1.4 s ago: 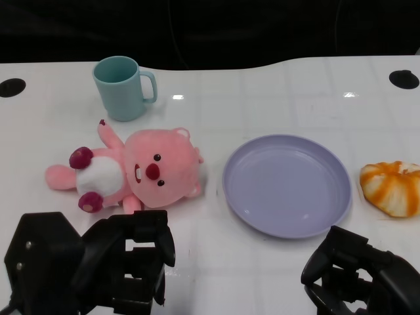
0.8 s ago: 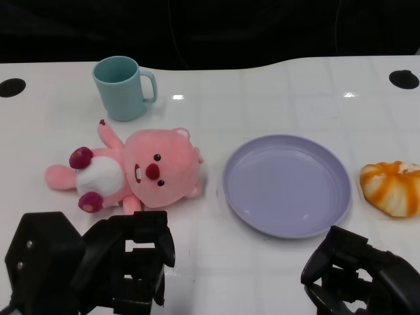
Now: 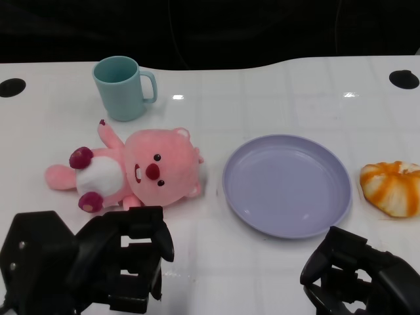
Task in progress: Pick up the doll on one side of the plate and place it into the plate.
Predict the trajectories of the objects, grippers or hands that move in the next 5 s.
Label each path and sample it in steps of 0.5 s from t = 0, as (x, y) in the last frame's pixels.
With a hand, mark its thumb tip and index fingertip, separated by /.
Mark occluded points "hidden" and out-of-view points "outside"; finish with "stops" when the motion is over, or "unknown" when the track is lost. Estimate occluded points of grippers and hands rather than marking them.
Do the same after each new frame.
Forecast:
pink plush doll: (133, 170) (133, 170) (133, 170) (133, 170) (133, 170) (133, 169) (130, 165) (129, 166) (132, 174) (141, 177) (170, 152)
left robot hand: (158, 297)/(171, 261) (151, 262)/(161, 208) (144, 227)/(150, 155) (134, 196)/(138, 112) (120, 188)/(121, 116) (116, 192)/(117, 135) (114, 192)/(117, 142) (112, 196)/(116, 146) (117, 200)/(121, 153) (125, 199)/(129, 154) (151, 172)/(158, 127)
right robot hand: (305, 287)/(303, 282) (305, 287)/(303, 281) (305, 286)/(302, 281) (305, 285)/(302, 280) (305, 286)/(303, 281) (305, 288)/(303, 283) (306, 291)/(303, 286) (305, 293)/(303, 288) stops

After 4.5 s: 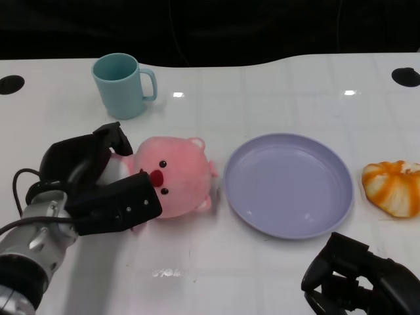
pink plush doll: (141, 177) (170, 152) (225, 135) (252, 143) (279, 152) (306, 160) (298, 167) stops
left robot hand: (125, 199)/(129, 154) (151, 172)/(158, 127) (205, 151)/(214, 106) (228, 151)/(240, 107) (251, 150)/(266, 108) (274, 150)/(291, 109) (265, 142)/(287, 91) (245, 150)/(269, 86) (217, 194)/(241, 117) (202, 221)/(225, 187) (175, 274)/(197, 245)
right robot hand: (306, 293)/(304, 289) (305, 295)/(303, 291) (305, 298)/(303, 293) (302, 300)/(300, 295) (299, 303)/(297, 298) (297, 305)/(294, 301) (299, 304)/(297, 299) (303, 302)/(300, 297) (304, 301)/(302, 297) stops

